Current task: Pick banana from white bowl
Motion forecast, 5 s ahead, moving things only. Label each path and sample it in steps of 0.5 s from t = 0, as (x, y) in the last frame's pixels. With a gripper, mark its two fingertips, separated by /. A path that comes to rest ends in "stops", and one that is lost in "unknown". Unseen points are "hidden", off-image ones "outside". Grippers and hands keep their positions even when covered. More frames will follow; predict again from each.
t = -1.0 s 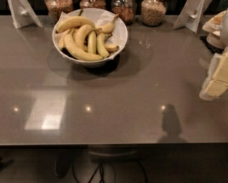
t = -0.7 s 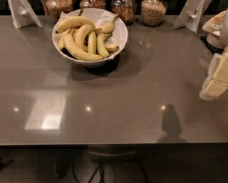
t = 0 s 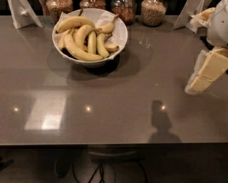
robot gripper with tan fingers: (191, 91)/(192, 23) (166, 78)/(168, 12) (146, 67)/(146, 4) (131, 60)/(129, 0) (119, 58)/(124, 1) (104, 55)/(117, 2) (93, 51)/(107, 4) (88, 55)/(102, 10) (78, 62)/(94, 21) (72, 63)/(88, 28) (71, 63)/(85, 31)

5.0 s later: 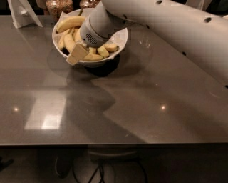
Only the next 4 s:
large curved yellow banana: (79, 52) (79, 52) (78, 52) (78, 52) (78, 52) (77, 51) (77, 50) (78, 45) (79, 39)
robot gripper with tan fingers: (71, 63)/(85, 31) (72, 62)/(86, 33) (72, 61)/(85, 34) (72, 60)/(84, 35) (72, 60)/(83, 37) (71, 55)/(79, 45) (72, 54)/(78, 44) (73, 48)/(79, 39) (74, 43)/(81, 34)

